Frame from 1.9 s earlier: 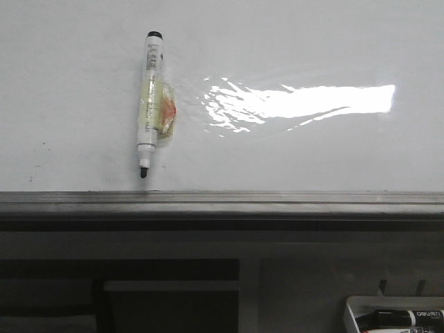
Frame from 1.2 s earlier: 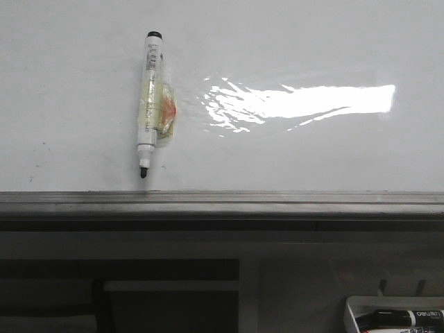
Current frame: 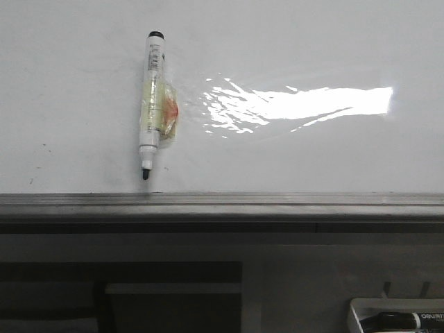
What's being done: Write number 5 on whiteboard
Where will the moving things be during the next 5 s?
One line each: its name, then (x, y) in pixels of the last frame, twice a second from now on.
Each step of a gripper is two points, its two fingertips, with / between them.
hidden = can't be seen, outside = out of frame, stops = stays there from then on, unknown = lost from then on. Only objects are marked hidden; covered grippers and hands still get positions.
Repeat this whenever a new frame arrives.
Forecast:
white marker with taped red magnet: (152, 104) (152, 104) (152, 104) (149, 105) (147, 105) (183, 101) (210, 113) (213, 129) (212, 128) (201, 144) (205, 114)
left gripper: outside outside (95, 56)/(52, 81) (121, 70)/(88, 94) (147, 85)/(124, 107) (163, 145)/(147, 126) (167, 187)/(158, 137) (169, 192)/(164, 140) (169, 191)/(164, 139) (157, 207)/(154, 154) (187, 173)/(176, 88)
right gripper: outside outside outside outside outside outside outside (248, 128)/(229, 87) (194, 153)/(179, 121) (205, 158)/(192, 130) (207, 130)/(194, 101)

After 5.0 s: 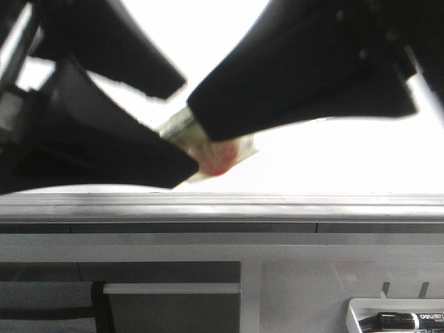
white marker with taped red magnet: (205, 114) (350, 29) (303, 29) (267, 33) (269, 53) (272, 74) (314, 96) (294, 94) (276, 46) (275, 38) (296, 37)
right gripper: (207, 130)/(194, 101) (376, 21)/(368, 0) (317, 19)/(311, 2) (271, 21)/(265, 9) (270, 44)/(265, 31) (270, 67)/(264, 53) (311, 89)/(306, 74) (294, 86)/(288, 72) (276, 36)/(270, 22) (274, 28)/(269, 14) (296, 27)/(291, 14)

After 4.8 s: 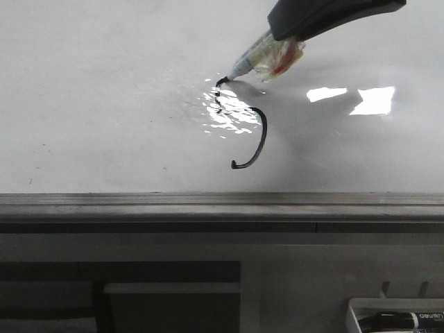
white marker with taped red magnet: (276, 42) (326, 30) (326, 23) (251, 21) (189, 20) (184, 24) (193, 32) (202, 53) (198, 78) (179, 44) (154, 40)
left gripper: outside outside outside outside (110, 89)/(127, 43) (166, 81)/(144, 35) (173, 87)/(155, 41) (185, 110)/(166, 59) (200, 115)/(178, 86) (187, 76)/(166, 55) (160, 71)/(139, 52)
right gripper: (275, 32)/(271, 18) (327, 18)/(322, 7) (332, 10)/(324, 0) (266, 9)/(254, 0) (212, 8)/(196, 0) (207, 10)/(191, 0) (210, 15)/(194, 0) outside outside outside outside

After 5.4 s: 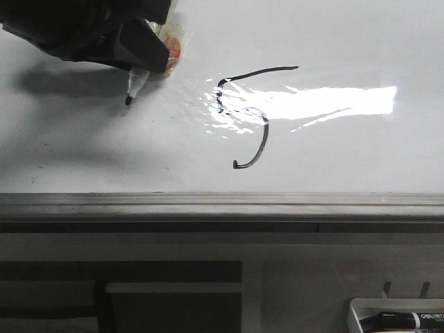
left gripper: (166, 62)/(144, 45) (171, 62)/(143, 51) (183, 55)/(137, 54) (197, 44)/(130, 54) outside outside outside outside outside outside outside

